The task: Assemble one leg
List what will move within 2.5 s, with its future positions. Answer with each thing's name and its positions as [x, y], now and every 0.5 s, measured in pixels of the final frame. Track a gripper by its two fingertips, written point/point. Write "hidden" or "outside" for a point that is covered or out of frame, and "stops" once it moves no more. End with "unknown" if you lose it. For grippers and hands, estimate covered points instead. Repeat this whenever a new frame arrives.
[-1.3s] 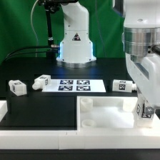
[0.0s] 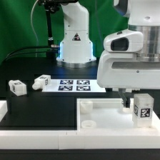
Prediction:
white square tabletop: [120, 117] [120, 116] [119, 116] [119, 115] [119, 113] [118, 115]
gripper: [131, 107]/outside [139, 107]/[153, 109] [139, 106]/[150, 111] [141, 106]/[145, 112] [144, 105]/[143, 112] [145, 105]/[142, 113]

